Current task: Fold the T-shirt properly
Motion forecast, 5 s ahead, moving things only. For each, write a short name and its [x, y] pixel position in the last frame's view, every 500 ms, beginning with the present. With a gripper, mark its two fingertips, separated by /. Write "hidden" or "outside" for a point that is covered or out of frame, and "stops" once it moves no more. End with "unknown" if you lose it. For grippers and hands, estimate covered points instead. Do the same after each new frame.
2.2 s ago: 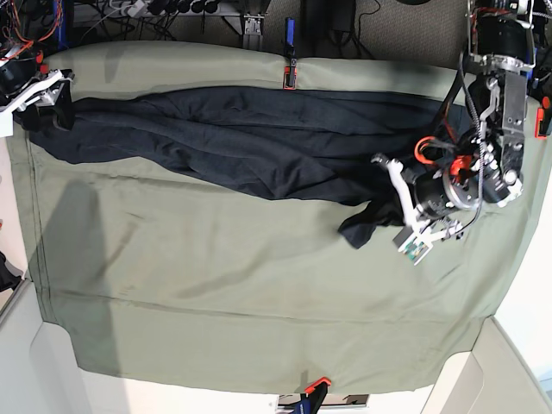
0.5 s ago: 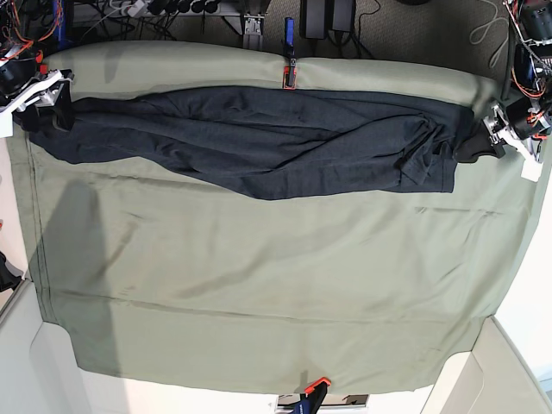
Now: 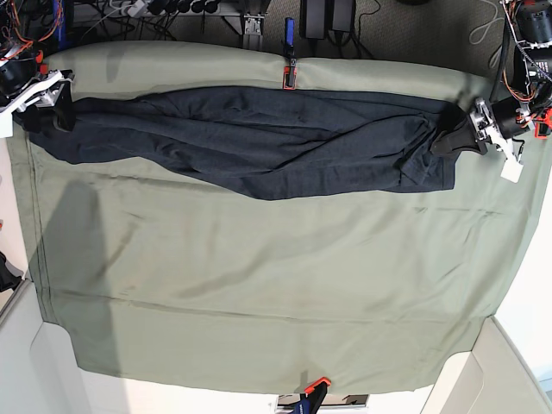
dark navy T-shirt: [264, 140] [263, 141] [273, 145] [326, 160] [310, 154] [295, 149] [293, 148] [292, 148] [289, 148] [285, 149] [283, 150]
robot's left gripper: [440, 143]/[431, 147] [406, 143]/[396, 143] [438, 172]/[435, 172] [502, 218]/[498, 217] [375, 179]/[372, 175] [337, 159]/[319, 131] [330, 147]/[313, 119] stops
robot's right gripper: [59, 131]/[31, 132] [59, 131]/[31, 132] [59, 131]/[31, 132] [60, 132]/[32, 133] [60, 132]/[32, 133] [112, 125]/[82, 128] [136, 126]/[102, 131] [138, 122]/[110, 128] [120, 152]/[119, 152] [117, 195]/[116, 195] [122, 228]/[108, 226]

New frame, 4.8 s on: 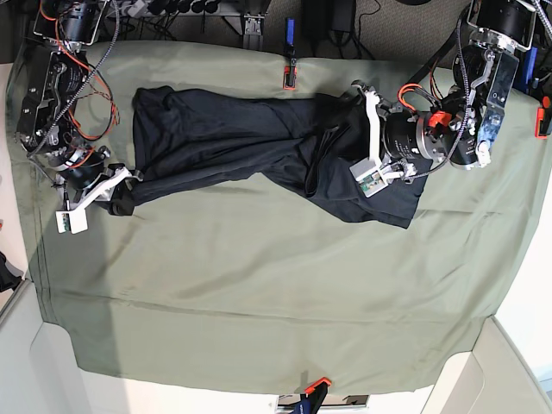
dark navy T-shirt: [283, 150] [283, 150] [283, 151] [285, 153] [285, 153] [226, 155] [215, 156] [215, 157] [238, 160] [257, 155] [257, 152]
robot's left gripper: [333, 148]/[317, 118] [348, 155]/[330, 125] [373, 153]/[353, 125] [375, 151]/[355, 124] [375, 151]/[355, 123] [396, 165]/[374, 138] [401, 145]/[380, 118] [401, 139]/[379, 113] [403, 139]/[381, 113] [404, 129]/[383, 103] [397, 112]/[377, 85]
robot's right gripper: [120, 214]/[117, 213] [133, 210]/[110, 208] [129, 150]/[107, 149] [179, 149]/[157, 148] [161, 156]/[159, 156] [77, 156]/[75, 156] [81, 172]/[79, 171] [81, 173]/[80, 173] [190, 181]/[189, 182] [306, 161]/[297, 166] [315, 197]/[289, 215]

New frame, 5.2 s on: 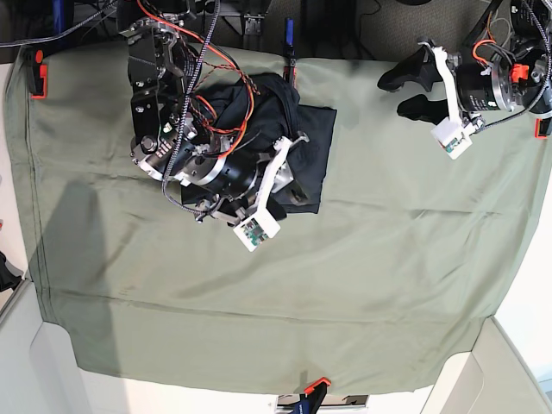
robot's left gripper: [394, 108]/[375, 80] [393, 110]/[374, 81] [393, 112]/[374, 84] [393, 113]/[374, 84] [394, 112]/[375, 84] [347, 74]/[346, 73] [239, 64]/[238, 62] [248, 101]/[247, 99] [328, 117]/[327, 115] [298, 100]/[298, 98] [291, 76]/[290, 74]
robot's right gripper: [295, 208]/[276, 220] [253, 187]/[252, 187] [246, 167]/[246, 167] [263, 201]/[263, 201] [311, 255]/[311, 255] [187, 270]/[187, 270] [189, 250]/[189, 250] [190, 249]/[190, 249] [186, 249]/[186, 249] [189, 250]/[188, 250] [194, 253]/[194, 253]

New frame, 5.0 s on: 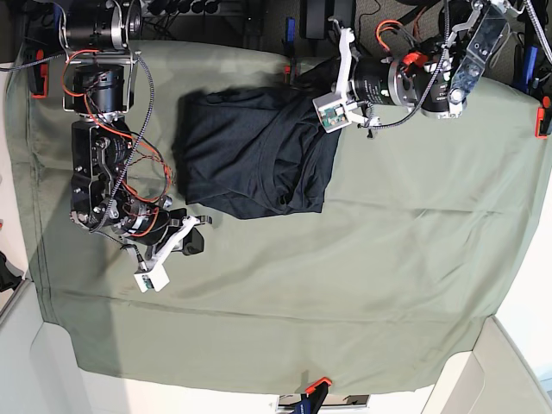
dark navy T-shirt: [258, 150] [258, 151] [274, 159] [291, 168] [306, 169] [314, 154] [313, 154] [310, 156] [303, 161] [298, 166] [298, 167]
robot's left gripper: [291, 76]/[290, 74] [293, 93]/[292, 92] [309, 155]/[309, 154] [343, 193]/[342, 192] [342, 185]/[341, 184] [341, 188]/[340, 187] [392, 189]/[391, 188] [357, 155]/[356, 153] [320, 133]/[319, 131] [326, 139]/[326, 138] [339, 94]/[339, 93]
robot's right gripper: [194, 253]/[194, 253] [202, 252]/[202, 252] [200, 248]/[200, 248] [234, 212]/[234, 212] [282, 166]/[281, 167] [280, 158]/[280, 158] [236, 207]/[236, 207] [317, 213]/[317, 213] [289, 214]/[289, 214] [264, 241]/[264, 241] [270, 236]/[270, 236]

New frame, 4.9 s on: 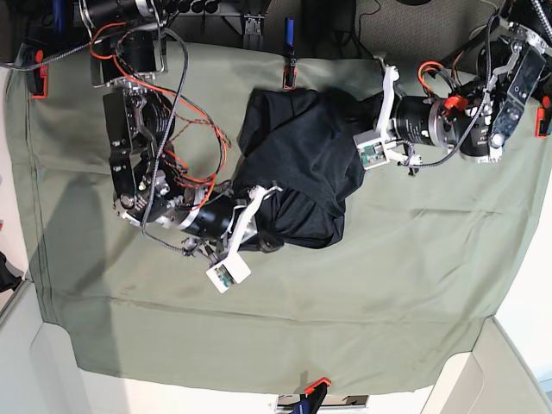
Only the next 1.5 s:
robot's left gripper: [338, 108]/[337, 106] [386, 69]/[385, 68] [432, 5]/[431, 4] outside
robot's right gripper: [270, 251]/[270, 251] [237, 147]/[237, 147] [154, 33]/[154, 33] outside

